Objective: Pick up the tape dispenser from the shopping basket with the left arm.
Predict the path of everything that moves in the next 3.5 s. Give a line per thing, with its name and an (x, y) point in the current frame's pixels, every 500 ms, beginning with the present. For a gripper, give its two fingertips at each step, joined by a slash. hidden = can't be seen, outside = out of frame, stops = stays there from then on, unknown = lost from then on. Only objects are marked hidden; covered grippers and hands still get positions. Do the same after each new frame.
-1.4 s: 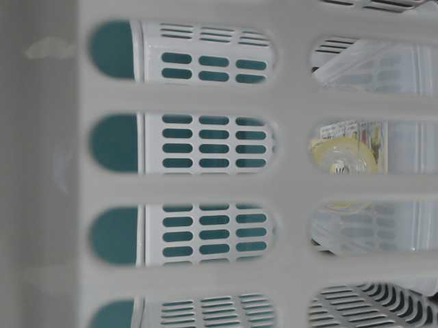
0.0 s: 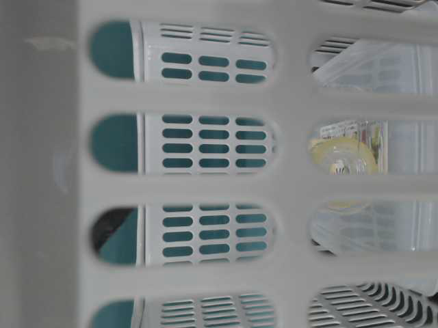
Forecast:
clear tape dispenser with yellowish tape: (345, 154) (345, 154) (344, 153) (178, 135) hidden hidden hidden hidden
black robot gripper: (144, 191)/(148, 182) (259, 169)/(253, 159) (405, 183)/(391, 175) (212, 161)/(214, 156) outside outside outside outside

